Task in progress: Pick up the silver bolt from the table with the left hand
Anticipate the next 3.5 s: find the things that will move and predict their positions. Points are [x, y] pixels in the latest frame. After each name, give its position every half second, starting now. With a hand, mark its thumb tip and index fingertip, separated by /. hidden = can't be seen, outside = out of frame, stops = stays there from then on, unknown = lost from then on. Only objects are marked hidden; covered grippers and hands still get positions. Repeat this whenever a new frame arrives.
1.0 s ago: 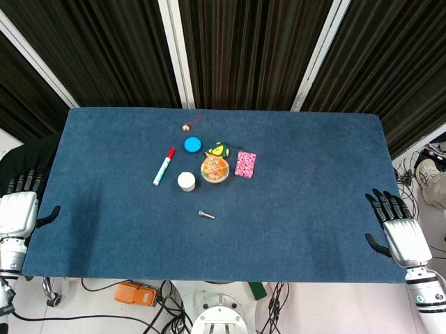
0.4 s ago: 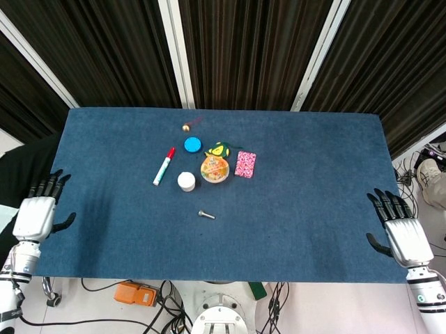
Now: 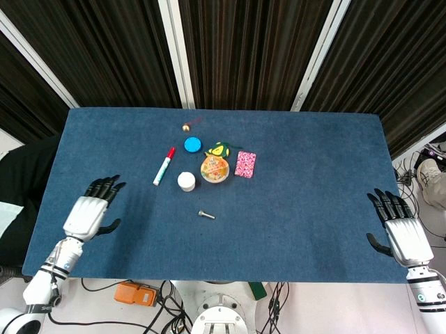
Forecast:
silver bolt: [206, 215] [206, 215] [206, 215] [206, 215] [206, 215] [206, 215] [206, 215] [199, 203]
left robot hand: [119, 220]/[125, 184] [164, 223]/[175, 195] [187, 223]/[197, 202] [202, 223]/[212, 206] [203, 219]/[211, 206] [201, 219]/[209, 207] [200, 217]/[207, 208] [193, 207]/[198, 196]

